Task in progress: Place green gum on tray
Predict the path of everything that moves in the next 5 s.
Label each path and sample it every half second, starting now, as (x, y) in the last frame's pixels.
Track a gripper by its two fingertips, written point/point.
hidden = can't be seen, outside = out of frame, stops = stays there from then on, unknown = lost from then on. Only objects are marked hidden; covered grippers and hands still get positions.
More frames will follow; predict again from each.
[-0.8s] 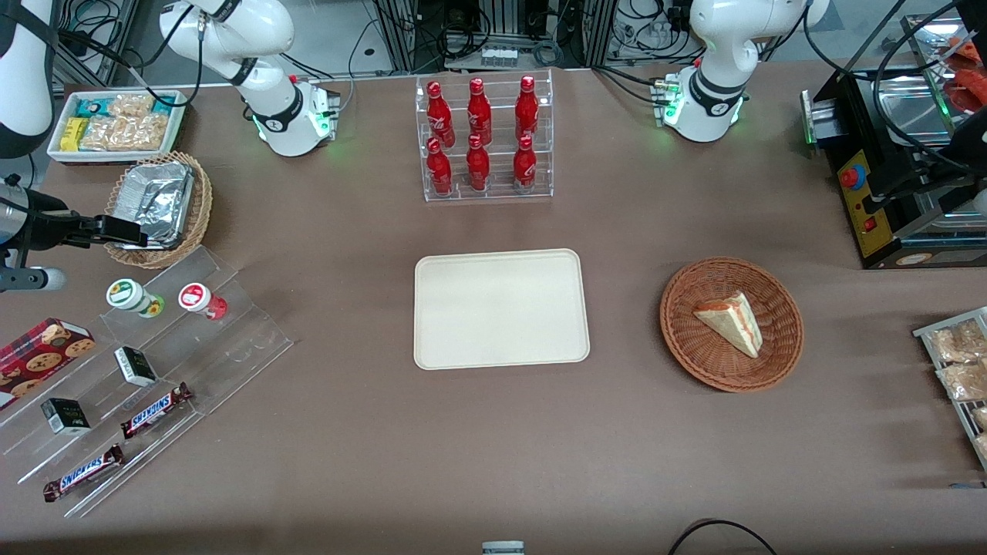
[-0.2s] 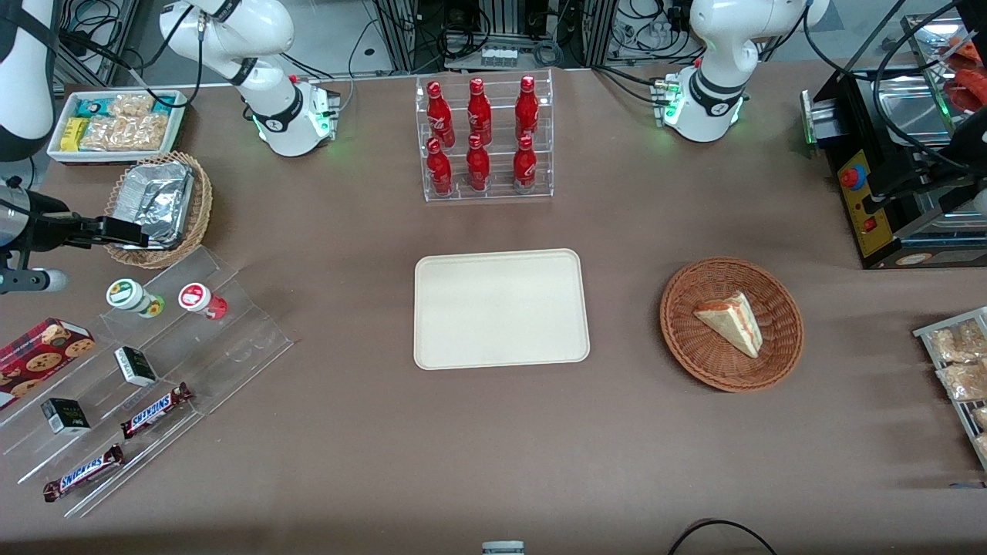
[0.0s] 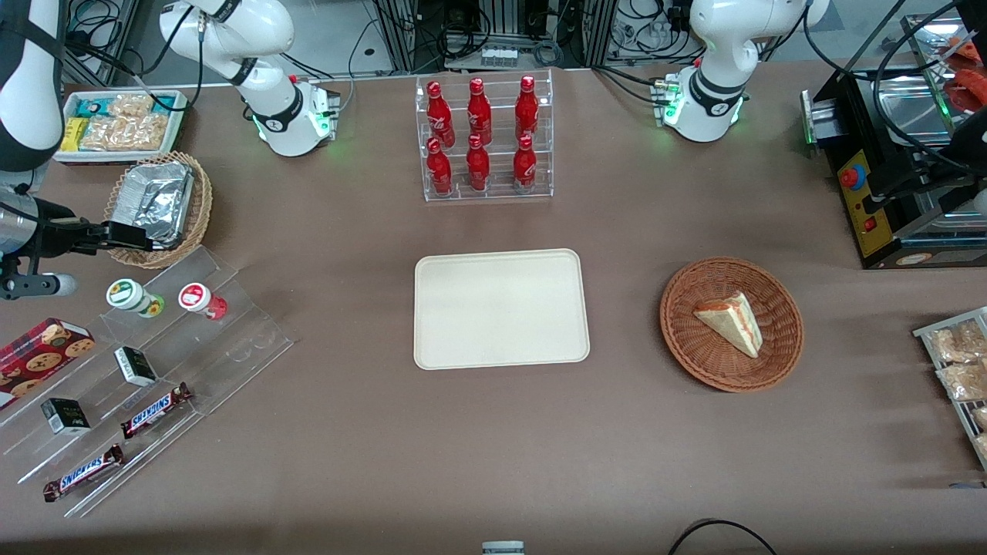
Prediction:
green gum canister with white lid: (134, 298) (134, 298) (134, 298) (134, 298) (134, 298) (134, 298) (148, 297) (244, 294) (339, 291) (410, 291) hidden
gripper: (99, 250)/(150, 247) (94, 279)/(145, 261) (74, 303)/(120, 272) (88, 308)/(132, 279) (107, 314)/(147, 287) (116, 310)/(142, 293) (124, 308)/(150, 290) (215, 299)/(242, 285) (323, 295)/(349, 287) (406, 297)/(433, 295) (456, 303)/(482, 304)

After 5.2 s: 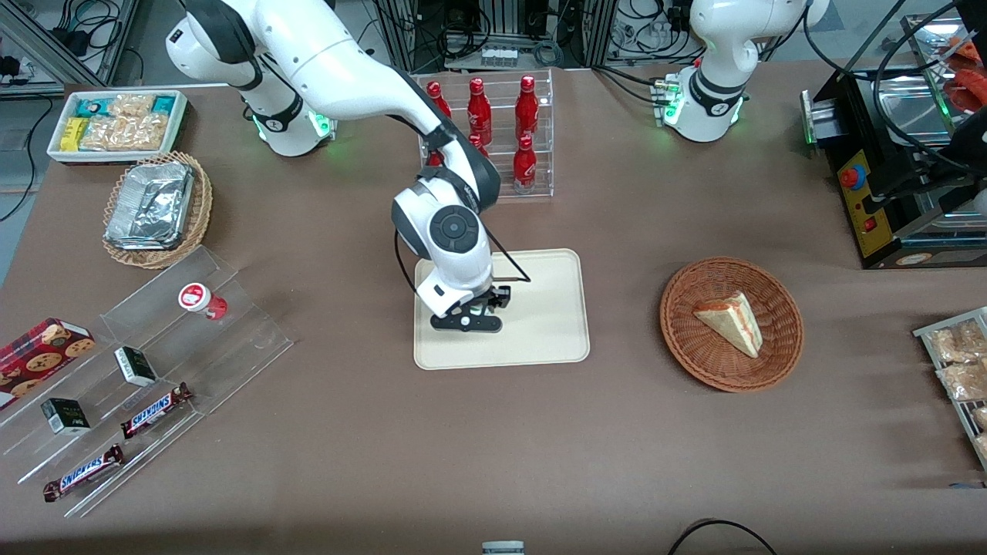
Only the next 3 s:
gripper: (466, 308)/(492, 309) (472, 309)/(497, 310) (468, 308)/(501, 309) (462, 313)/(503, 311) (429, 298)/(474, 292) (375, 303)/(423, 294) (280, 310)/(329, 304)

